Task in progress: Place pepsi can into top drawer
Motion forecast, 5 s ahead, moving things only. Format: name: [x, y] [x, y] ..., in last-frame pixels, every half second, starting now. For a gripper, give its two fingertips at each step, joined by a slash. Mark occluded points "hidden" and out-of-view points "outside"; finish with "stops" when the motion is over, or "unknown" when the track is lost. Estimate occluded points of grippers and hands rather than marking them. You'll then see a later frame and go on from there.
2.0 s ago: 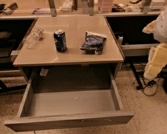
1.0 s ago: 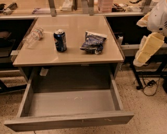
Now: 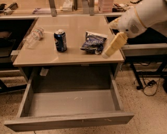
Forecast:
robot gripper: [104, 55]/[109, 25] [91, 46]/[96, 17] [86, 46]/[90, 17] [74, 41]/[79, 15] [67, 40]/[72, 16] [65, 41]/[69, 18] [62, 43]/[65, 21] [60, 45]/[64, 24] [60, 46]/[63, 25] [58, 44]/[61, 28] [57, 41]/[59, 31]

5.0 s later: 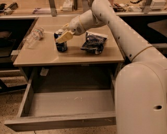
blue pepsi can: [61, 41] [62, 40] [64, 38] [65, 45] [66, 57] [65, 66] [65, 71] [65, 83] [67, 88] [70, 90] [73, 90]
robot gripper: [57, 41]/[59, 31] [57, 40]/[59, 30] [59, 38]/[61, 27] [60, 45]/[63, 34] [59, 57]/[63, 45] [58, 66]/[62, 54] [58, 71]/[63, 59] [58, 83]/[63, 72] [60, 89]/[65, 78] [64, 91]/[68, 81] [66, 91]/[71, 81]

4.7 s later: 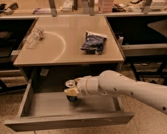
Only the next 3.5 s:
blue pepsi can: [71, 91] [73, 90] [75, 90] [75, 90] [74, 91] [74, 91] stops
robot gripper: [65, 91]/[69, 82] [67, 91]/[71, 81] [69, 90]/[73, 81] [69, 90]/[73, 81] [68, 91]/[73, 82] [68, 92]/[75, 82] [66, 95]/[79, 79] [65, 97]/[82, 78]

